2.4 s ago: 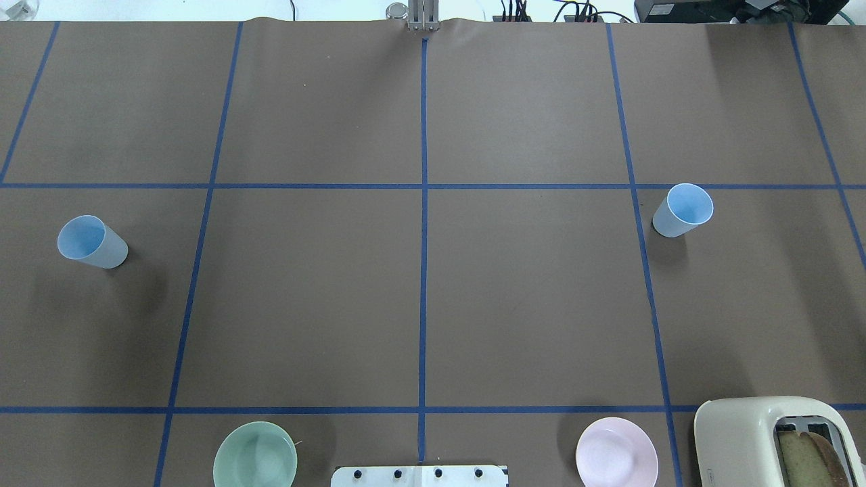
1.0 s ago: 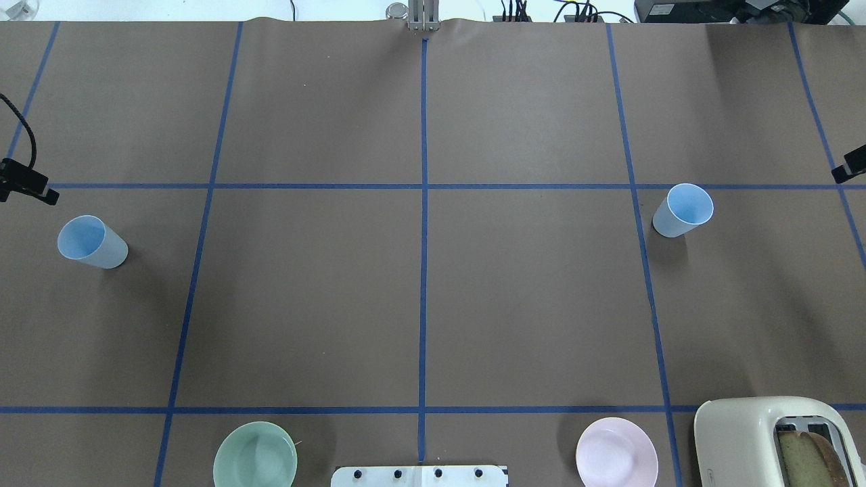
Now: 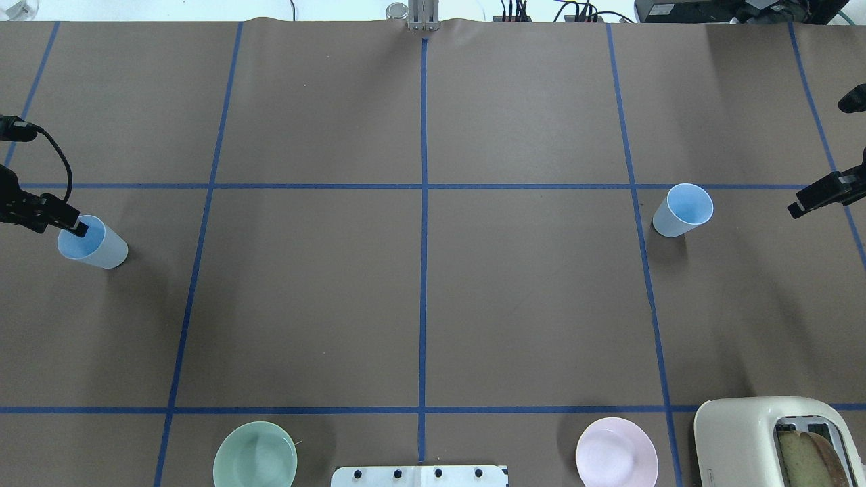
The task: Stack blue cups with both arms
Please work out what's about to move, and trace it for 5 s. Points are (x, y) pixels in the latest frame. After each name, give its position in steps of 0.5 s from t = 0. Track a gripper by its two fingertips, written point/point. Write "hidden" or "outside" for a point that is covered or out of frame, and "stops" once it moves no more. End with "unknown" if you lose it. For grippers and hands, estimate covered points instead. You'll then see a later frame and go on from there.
light blue cup: (92, 242) (92, 242) (100, 239) (117, 228) (206, 222) (292, 222) (348, 230) (377, 228) (403, 227) (410, 229) (415, 234)
robot's left gripper: (45, 227)/(83, 231) (56, 237)/(88, 240) (77, 244)/(82, 244) (94, 231)/(95, 231) (173, 204)/(175, 204) (275, 228)/(277, 228) (327, 233)/(328, 233) (359, 233)/(360, 233) (382, 229)/(383, 229) (390, 231)/(391, 231) (394, 235)/(395, 235)
robot's right gripper: (793, 212)/(839, 200) (781, 212)/(826, 199) (765, 206)/(810, 194) (757, 204)/(802, 193) (744, 208)/(786, 196) (715, 204)/(756, 193) (692, 202)/(730, 192) (689, 198)/(726, 188) (685, 195)/(721, 184) (685, 196)/(721, 185) (682, 202)/(716, 192)

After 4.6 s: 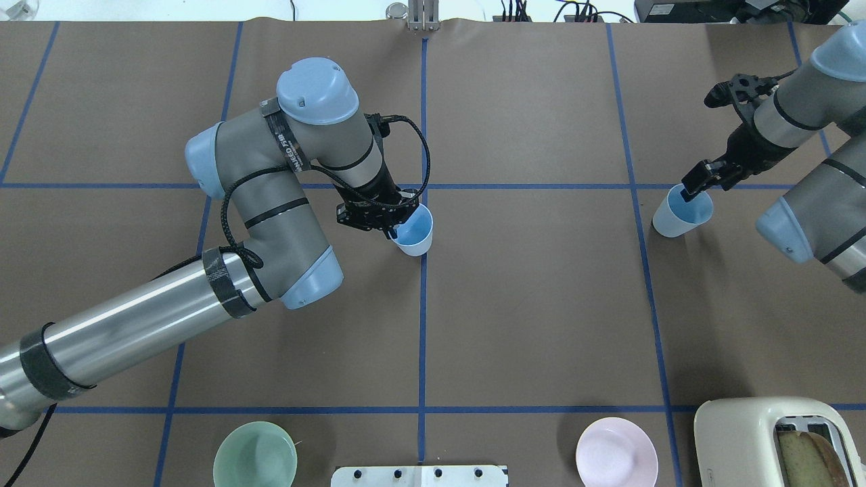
light blue cup: (682, 210) (682, 210) (679, 211) (671, 205) (644, 191) (584, 177) (509, 184) (465, 203) (430, 222) (419, 228) (414, 227)
robot's left gripper: (391, 232)/(392, 232) (394, 236)/(396, 235) (380, 233)/(414, 227) (348, 205)/(396, 193) (267, 173)/(318, 166) (190, 158)/(240, 163) (154, 169)/(201, 178) (143, 179)/(186, 189) (140, 181)/(182, 191) stops
robot's right gripper: (685, 197)/(721, 186) (681, 205)/(713, 194) (683, 207)/(702, 201) (687, 200)/(688, 200) (665, 182)/(667, 182) (600, 174)/(602, 173) (528, 183)/(529, 183) (479, 203)/(481, 203) (453, 223)/(454, 223) (441, 232)/(443, 232) (436, 227)/(438, 227)

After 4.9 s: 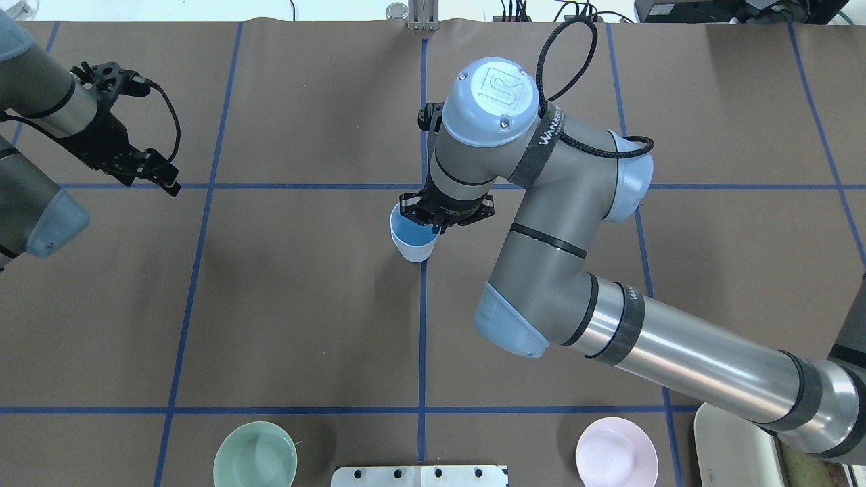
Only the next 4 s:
robot's left gripper: (133, 181)/(176, 190) (133, 181)/(175, 190) (133, 181)/(175, 191) (133, 181)/(175, 190) (133, 181)/(175, 190) (124, 171)/(168, 180) (83, 143)/(127, 152) outside/(17, 110) outside
robot's right gripper: (437, 228)/(439, 228) (438, 216)/(439, 216) (431, 210)/(433, 210) (432, 209)/(434, 209) (415, 207)/(455, 207) (427, 175)/(483, 177) (559, 104)/(615, 108) (701, 96)/(758, 98) (844, 128)/outside

